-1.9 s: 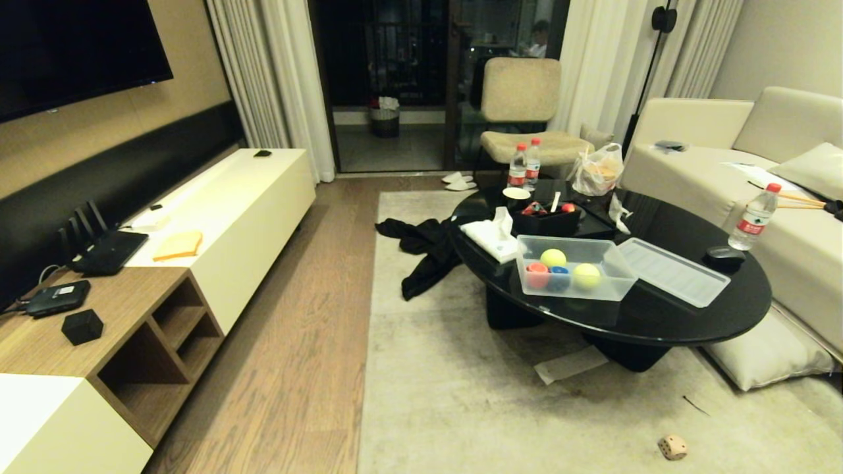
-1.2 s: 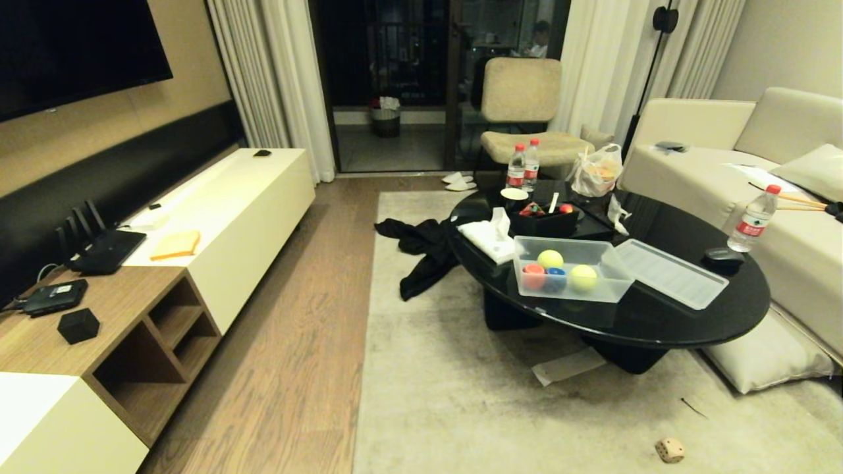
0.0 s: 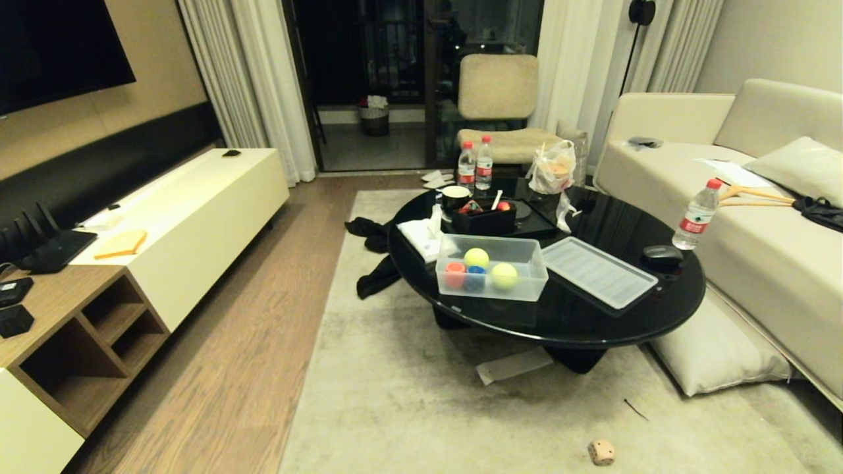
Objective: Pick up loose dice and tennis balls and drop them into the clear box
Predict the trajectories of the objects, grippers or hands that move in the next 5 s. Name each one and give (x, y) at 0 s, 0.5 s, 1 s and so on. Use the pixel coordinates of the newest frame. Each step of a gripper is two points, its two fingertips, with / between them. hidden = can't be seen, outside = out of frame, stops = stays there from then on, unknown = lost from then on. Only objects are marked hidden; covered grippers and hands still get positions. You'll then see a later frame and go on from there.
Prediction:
yellow die: hidden hidden hidden hidden hidden hidden hidden (211, 199) (293, 229) (397, 266) (443, 290)
yellow tennis ball: (476, 259) (478, 271) (480, 283) (483, 303) (485, 324) stops
robot's left gripper: outside outside outside outside outside outside outside/(26, 367) (196, 170)/(236, 173) (375, 192)/(408, 198) (426, 233)/(454, 241) (458, 255)/(485, 263)

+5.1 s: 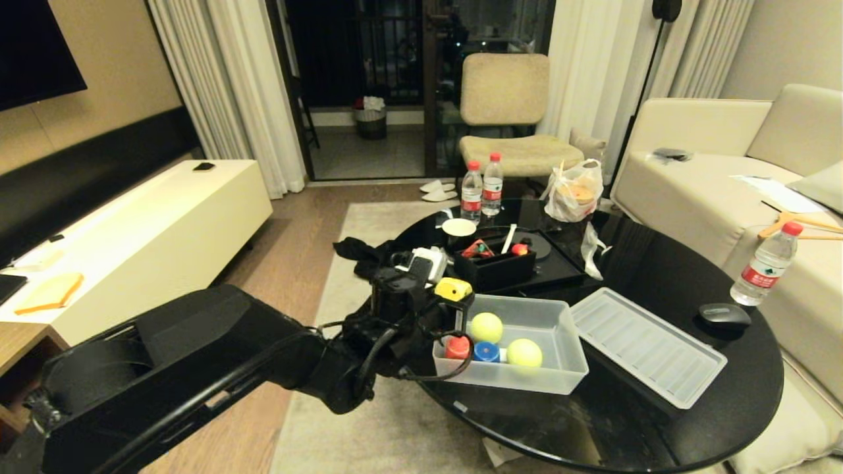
yellow die: (452, 295) (459, 308) (465, 319) (466, 320) (469, 325) (469, 326) (473, 327) (466, 324) hidden (461, 323) (461, 323)
yellow tennis ball: (486, 329) (486, 329) (486, 329) (486, 329) (486, 329) (486, 329) (489, 327) (502, 330) stops
robot's left gripper: (461, 255)/(488, 262) (469, 263)/(496, 270) (468, 276)/(494, 284) (468, 279)/(494, 287) (469, 279)/(494, 289) (469, 282)/(493, 293) (470, 282)/(496, 294) (463, 280)/(502, 298) (468, 261)/(517, 281) (473, 227)/(511, 240) (384, 189)/(385, 189)

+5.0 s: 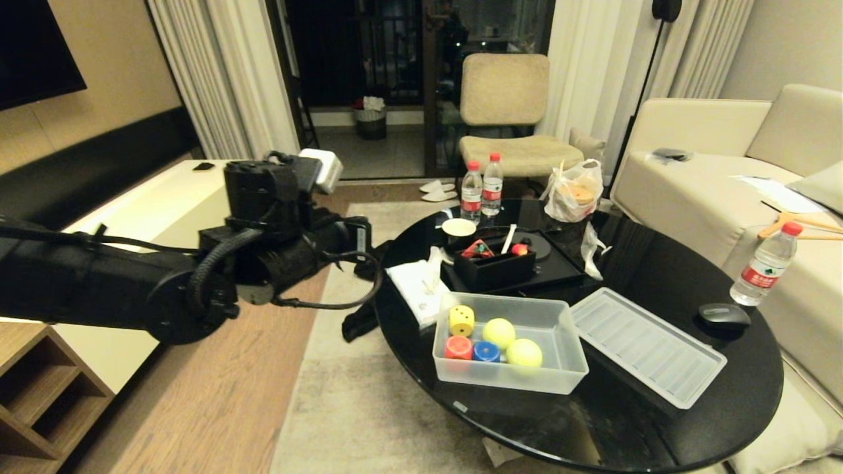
robot's left gripper: (384, 189)/(385, 189) (254, 194)/(255, 195) (148, 278)/(149, 278) (157, 363)/(158, 363) (60, 450)/(62, 450) outside outside outside stops

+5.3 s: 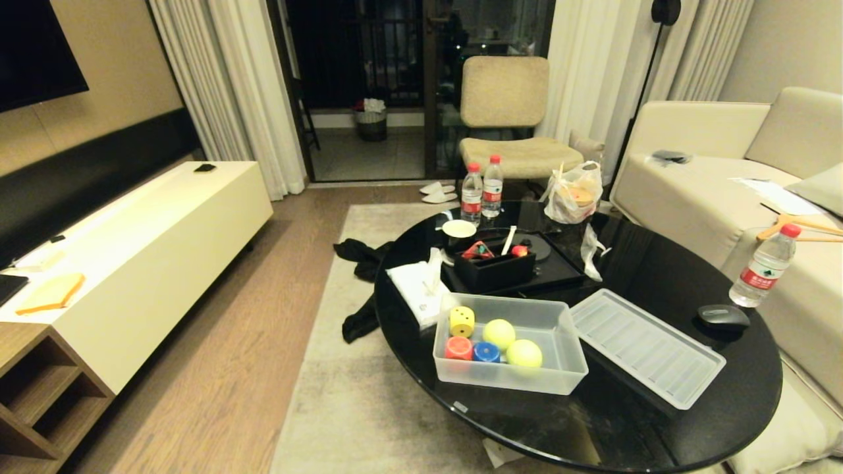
yellow die: (461, 323) (461, 323) (461, 323) (461, 323) (461, 323) (461, 323) (461, 323) (459, 299) (457, 277) (456, 262) (456, 262)
yellow tennis ball: (499, 334) (499, 334) (499, 334) (499, 334) (499, 334) (499, 334) (499, 334) (494, 310) (488, 286) (485, 270) (485, 269)

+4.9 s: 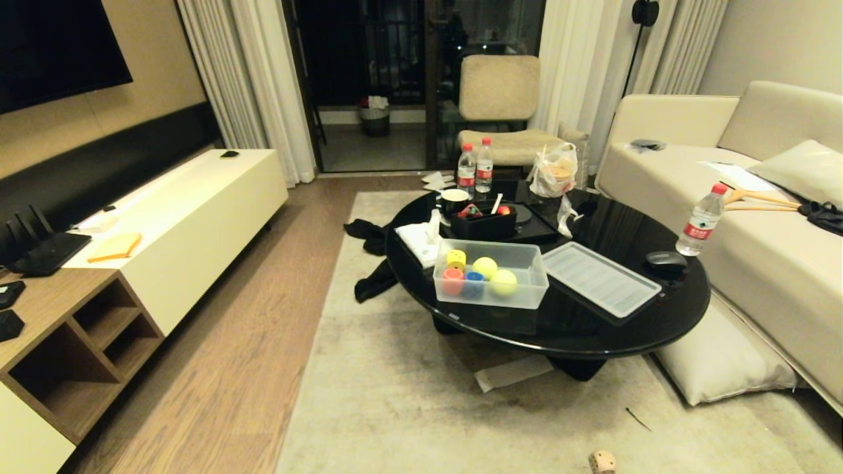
yellow die: (456, 262) (456, 262) (456, 258) (457, 243) (460, 220) (463, 194) (466, 165) (472, 133) (479, 96) (490, 50) (503, 7)
yellow tennis ball: (485, 269) (485, 269) (485, 266) (488, 251) (493, 229) (500, 206) (508, 180) (520, 149) (536, 115) (560, 72) (596, 21)

